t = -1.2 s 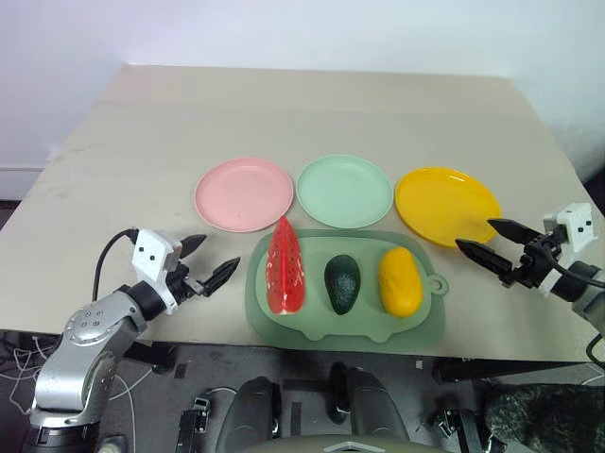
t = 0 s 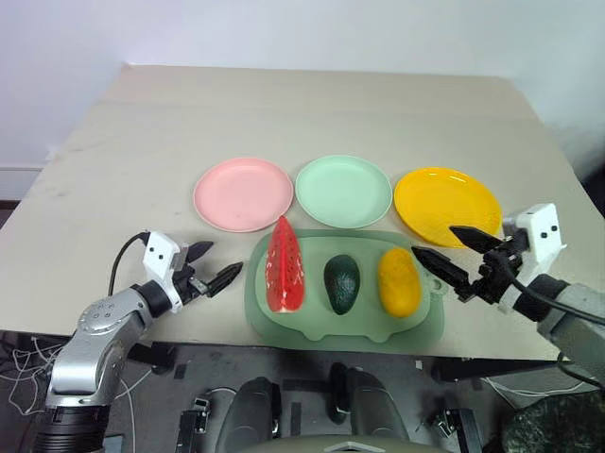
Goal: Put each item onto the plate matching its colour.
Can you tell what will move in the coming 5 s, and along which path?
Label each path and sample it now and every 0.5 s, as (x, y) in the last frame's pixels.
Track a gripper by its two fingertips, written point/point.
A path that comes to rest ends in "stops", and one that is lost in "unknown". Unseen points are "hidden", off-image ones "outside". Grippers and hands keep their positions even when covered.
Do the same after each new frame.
yellow mango: (400, 281) (400, 281) (401, 280) (436, 234) (461, 201) stops
dark green avocado: (342, 283) (342, 283) (342, 283) (342, 283) (342, 283) (342, 283) (341, 283) (342, 275) (349, 229) (355, 189) (359, 192)
left gripper: (214, 243)/(243, 262) (216, 243)/(246, 262) (216, 244)/(247, 262) (215, 234)/(247, 251) (216, 225)/(248, 243) (218, 225)/(250, 243) (220, 226)/(251, 243) (216, 229)/(248, 247) (210, 227)/(242, 244) (215, 210)/(252, 228) (248, 207)/(290, 225)
right gripper: (411, 247)/(449, 227) (390, 264)/(426, 244) (374, 280)/(408, 256) (410, 235)/(436, 212) (415, 216)/(438, 193) (364, 248)/(393, 227) (322, 278)/(355, 258) (325, 284)/(355, 261) (333, 241)/(357, 217) (344, 197)/(368, 166) (357, 203)/(384, 163)

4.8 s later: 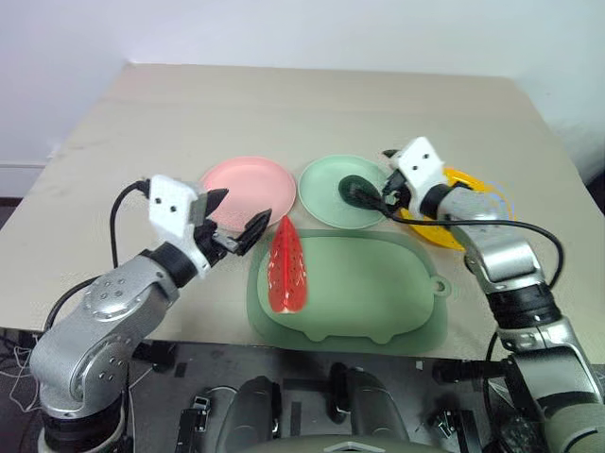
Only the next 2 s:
red watermelon slice: (285, 268) (285, 268) (288, 270) (278, 230) (259, 177)
left gripper: (229, 190)/(271, 209) (278, 233)/(318, 249) (274, 259)/(308, 269) (263, 223)/(295, 231) (245, 176)/(275, 181)
right gripper: (354, 192)/(382, 152) (361, 221)/(388, 179) (354, 245)/(375, 201) (357, 262)/(377, 220) (356, 260)/(377, 220)

